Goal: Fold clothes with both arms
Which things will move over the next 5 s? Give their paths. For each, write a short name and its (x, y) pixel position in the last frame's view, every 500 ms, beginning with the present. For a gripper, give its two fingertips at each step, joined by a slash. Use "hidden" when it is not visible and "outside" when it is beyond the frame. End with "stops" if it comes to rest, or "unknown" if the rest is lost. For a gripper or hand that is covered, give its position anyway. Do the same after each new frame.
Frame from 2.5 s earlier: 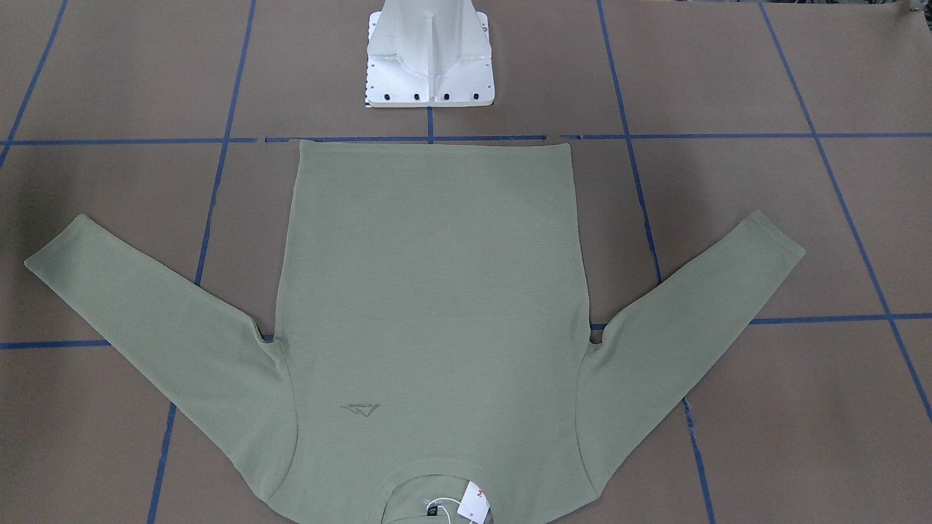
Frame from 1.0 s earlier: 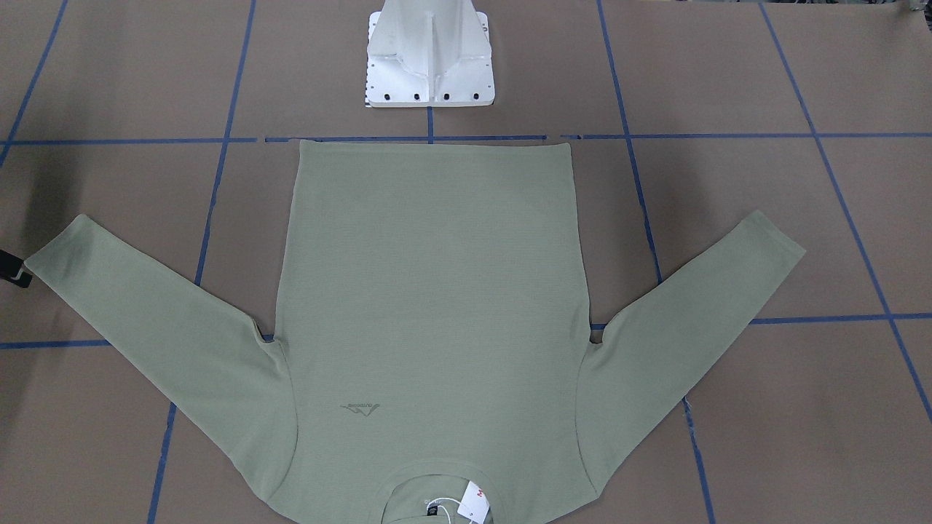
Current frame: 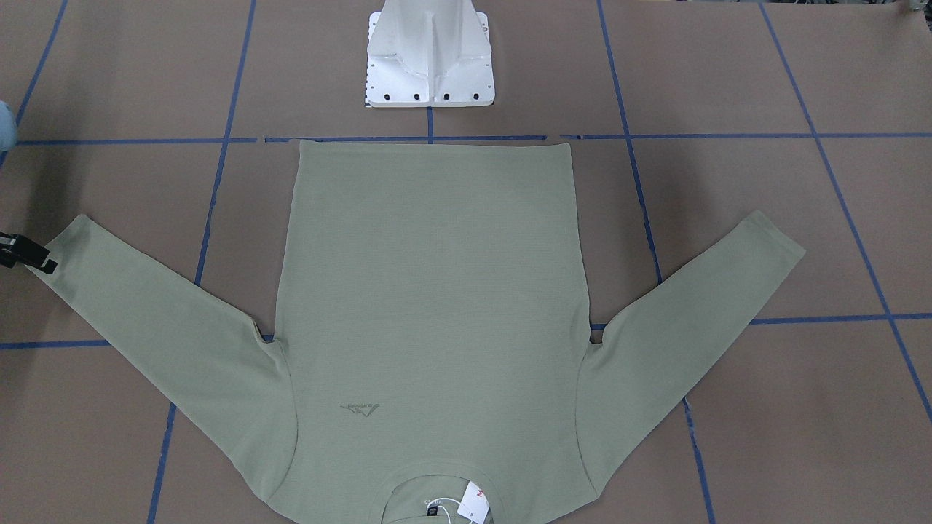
green long-sleeve shirt: (430, 346) (430, 346) (431, 346) (431, 346) (443, 346) (454, 346) (462, 346) stops
robot's left gripper: outside outside outside outside outside outside outside outside (894, 259)/(845, 240) (853, 263)/(808, 252) (827, 257)/(788, 247)
robot's right gripper: (54, 268)/(18, 262) (52, 266)/(22, 261) (42, 262)/(38, 262) (76, 250)/(74, 250) (250, 288)/(249, 288) (496, 314)/(494, 313) (583, 281)/(581, 281) (613, 279)/(589, 278) (611, 276)/(552, 276) (469, 299)/(417, 295) (412, 293)/(363, 291)

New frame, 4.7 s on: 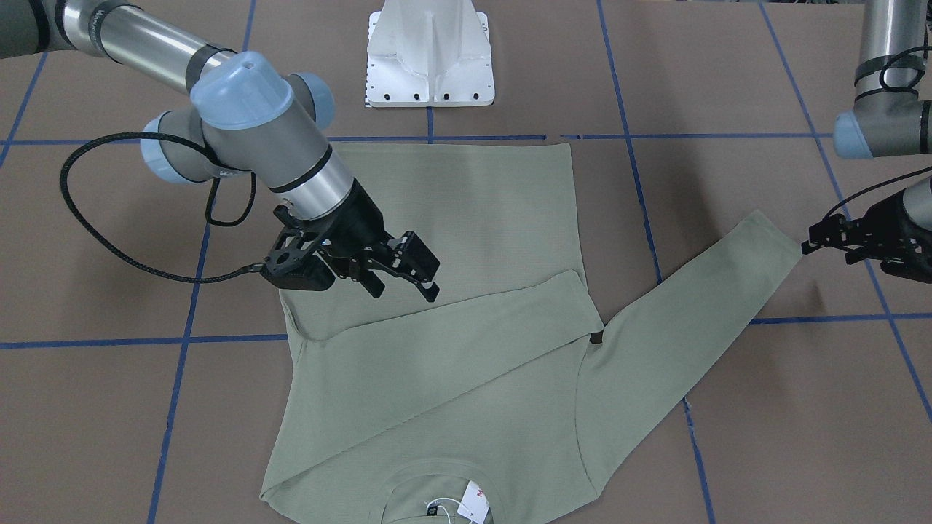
green long-sleeve shirt: (465, 344) (465, 344) (465, 344) (464, 344) (463, 344) (458, 344) (449, 343) (439, 342) stops
robot's left gripper: (845, 261)/(803, 251) (819, 255)/(782, 245) (811, 254)/(779, 245) (800, 251)/(786, 247) (774, 229)/(773, 229) (720, 196)/(719, 195) (590, 227)/(589, 227) (367, 308)/(366, 307) (293, 304)/(284, 303) (336, 290)/(287, 279) (487, 271)/(449, 262)
robot's right gripper: (436, 297)/(386, 294) (406, 293)/(357, 290) (394, 292)/(347, 289) (397, 288)/(349, 286) (390, 285)/(343, 283) (260, 290)/(214, 289) (79, 306)/(33, 304) (26, 307)/outside (24, 308)/outside (78, 308)/(35, 300) (225, 259)/(190, 246)

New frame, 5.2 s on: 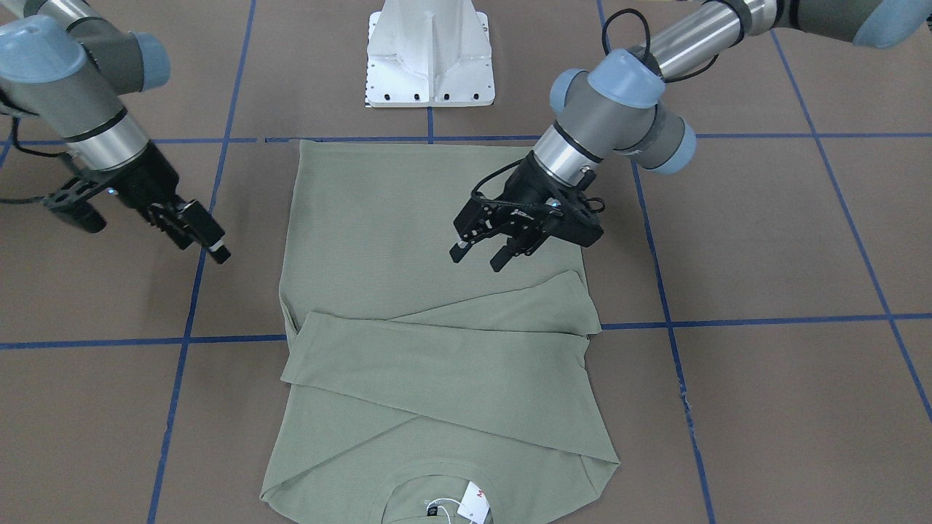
robot's left gripper: (522, 257)/(486, 245) (556, 224)/(521, 209) (561, 218)/(524, 202) (561, 217)/(523, 201) (561, 216)/(523, 200) (560, 216)/(523, 199) (559, 215)/(522, 199) (566, 199)/(533, 192) (576, 157)/(541, 158) (578, 152)/(546, 159) (576, 154)/(549, 161)
robot's right gripper: (269, 219)/(235, 206) (319, 155)/(286, 143) (319, 146)/(287, 134) (318, 149)/(287, 137) (319, 150)/(291, 139) (315, 151)/(296, 143) (307, 147)/(306, 146) (310, 142)/(308, 141) stops

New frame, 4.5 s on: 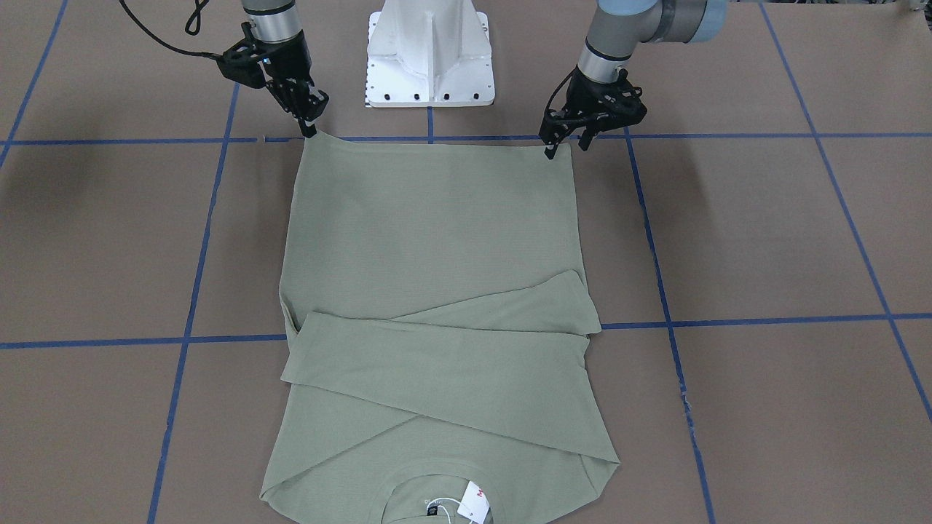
green long-sleeve shirt: (435, 342) (435, 342) (435, 342) (435, 341) (436, 338) (437, 320) (437, 304) (437, 311) (441, 350) (442, 358) (442, 366)
robot's left gripper: (578, 152)/(547, 159) (575, 155)/(549, 161) (573, 153)/(550, 159) (565, 154)/(556, 156) (555, 142)/(554, 142) (536, 98)/(535, 98) (537, 82)/(536, 82) (555, 121)/(554, 122) (588, 226)/(587, 226) (609, 311)/(607, 312) (625, 384)/(624, 384)
robot's right gripper: (311, 136)/(310, 135) (311, 136)/(310, 135) (314, 136)/(313, 135) (316, 135)/(315, 135) (317, 133)/(316, 133) (306, 103)/(305, 102) (289, 77)/(288, 77) (289, 111)/(287, 111) (287, 216)/(286, 215) (281, 331)/(280, 330) (271, 418)/(270, 417)

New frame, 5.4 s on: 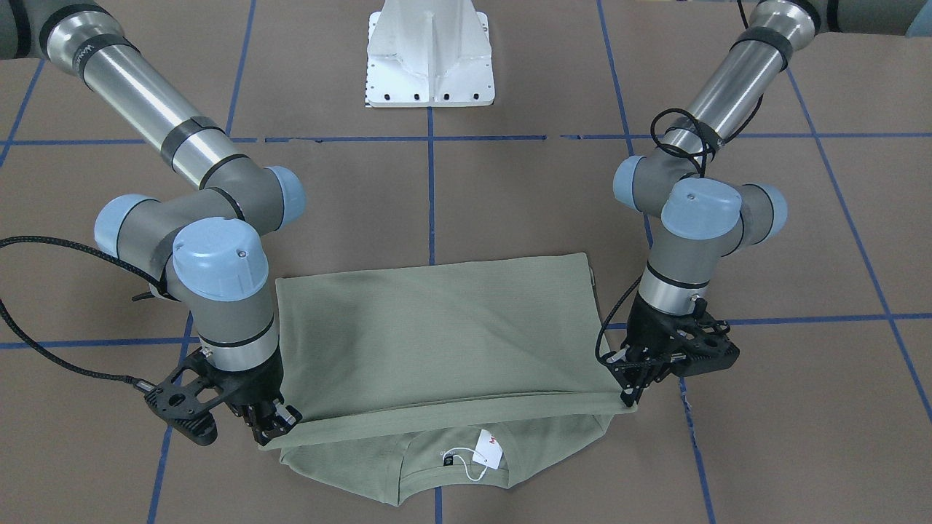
green long-sleeve shirt: (443, 373) (443, 373) (443, 373) (443, 373) (443, 373) (443, 373) (439, 369) (433, 361) (416, 333) (373, 258) (358, 231)
robot's left gripper: (629, 404)/(628, 404) (627, 411)/(625, 412) (632, 408)/(613, 410) (626, 356)/(600, 354) (617, 337)/(592, 334) (618, 336)/(593, 333) (620, 337)/(594, 334) (618, 335)/(593, 331) (606, 303)/(578, 300) (574, 256)/(547, 253) (542, 232)/(515, 234)
robot's right gripper: (267, 437)/(265, 436) (271, 441)/(270, 440) (296, 445)/(269, 430) (283, 359)/(257, 347) (286, 304)/(262, 290) (295, 296)/(273, 283) (291, 294)/(273, 283) (279, 274)/(278, 274) (280, 160)/(279, 159) (297, 67)/(295, 66) (300, 89)/(271, 80)

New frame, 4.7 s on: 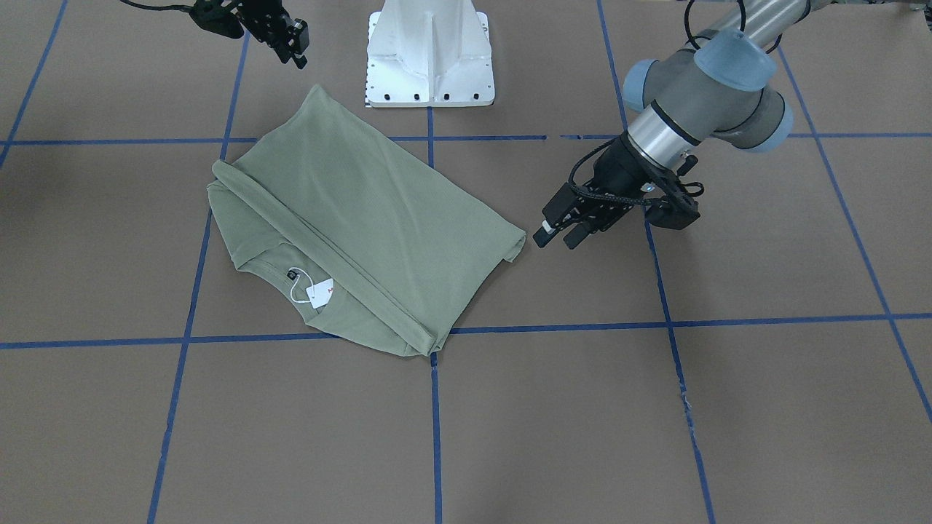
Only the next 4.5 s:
green long-sleeve shirt: (358, 231) (358, 231) (358, 231) (358, 231) (359, 232) (366, 237) (384, 258) (414, 296) (434, 324) (436, 327)
robot's left gripper: (565, 248)/(537, 245) (534, 228)/(508, 233) (524, 225)/(503, 230) (520, 227)/(505, 231) (519, 231)/(505, 234) (516, 239)/(513, 240) (551, 317)/(549, 317) (534, 432)/(532, 432) (555, 457)/(537, 461) (582, 394)/(555, 394)
robot's right gripper: (302, 66)/(290, 62) (297, 104)/(264, 93) (299, 133)/(267, 120) (300, 135)/(268, 121) (301, 134)/(268, 121) (301, 134)/(268, 121) (313, 131)/(280, 119) (330, 137)/(297, 127) (342, 150)/(309, 139) (382, 163)/(340, 156)

